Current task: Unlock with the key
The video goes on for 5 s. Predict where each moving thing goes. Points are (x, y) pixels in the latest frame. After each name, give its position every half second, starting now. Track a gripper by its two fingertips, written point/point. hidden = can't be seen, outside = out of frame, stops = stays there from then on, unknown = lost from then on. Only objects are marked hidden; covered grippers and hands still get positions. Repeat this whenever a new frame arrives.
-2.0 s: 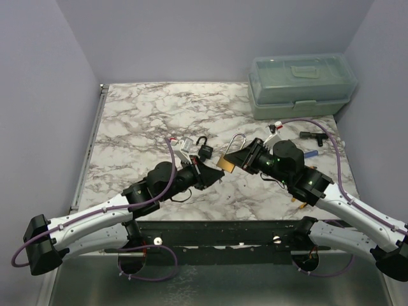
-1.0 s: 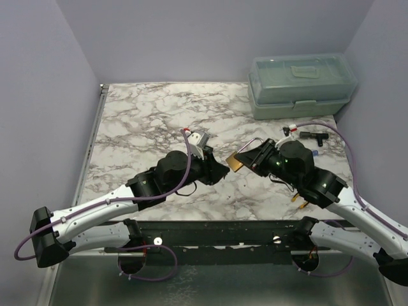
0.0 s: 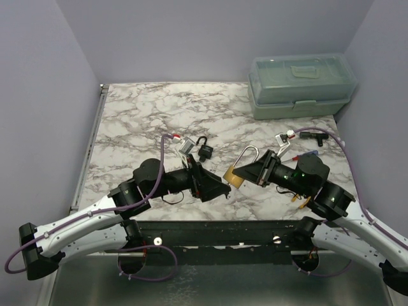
brass padlock with long shackle: (239, 168) (235, 171) (233, 173) (232, 176) (231, 176) (228, 177) (227, 179) stops
small silver keys on ring: (228, 191) (223, 195) (222, 197) (221, 198) (220, 198) (217, 199) (214, 201) (214, 203) (214, 203) (214, 202) (218, 202)
robot's left gripper: (221, 178)/(230, 187) (225, 181)/(230, 186) (231, 183)/(231, 184) (227, 186)/(229, 187) (227, 187)/(229, 188) (223, 187)/(224, 188) (221, 189)/(222, 190) (221, 191)/(222, 192) (222, 192)/(223, 193) (222, 192)/(223, 193) (226, 191)/(227, 192)
robot's right gripper: (234, 170)/(235, 170) (228, 175)/(229, 174) (228, 174)/(230, 173) (236, 167)/(240, 166) (224, 163)/(228, 162) (235, 167)/(241, 163) (253, 162)/(262, 156) (230, 161)/(240, 159) (224, 161)/(233, 164) (220, 162)/(227, 165) (218, 164)/(222, 164)

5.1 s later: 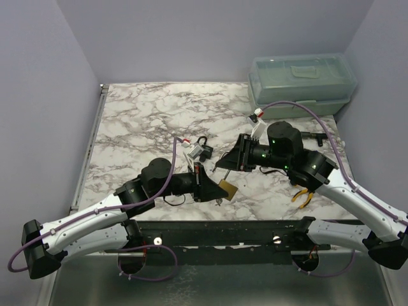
brass padlock with long shackle: (226, 180) (226, 180) (226, 180) (226, 180) (225, 180) (233, 180) (238, 187) (232, 181) (228, 178) (224, 175) (220, 173)
small silver keys on ring: (219, 201) (219, 203) (219, 204) (219, 205) (219, 207) (226, 197) (231, 204) (227, 199) (222, 194) (218, 191) (218, 193)
robot's left gripper: (226, 192)/(227, 193) (226, 191)/(227, 192) (226, 191)/(227, 192) (226, 191)/(227, 192) (224, 191)/(228, 196) (202, 197)/(212, 205) (182, 185)/(199, 194) (171, 179)/(188, 186) stops
robot's right gripper: (216, 164)/(220, 164) (217, 164)/(219, 164) (215, 166)/(218, 165) (212, 170)/(214, 169) (215, 171)/(215, 171) (227, 169)/(228, 169) (234, 179)/(235, 179) (230, 173)/(231, 173) (224, 166)/(225, 166) (221, 160)/(225, 160) (221, 135)/(239, 134)

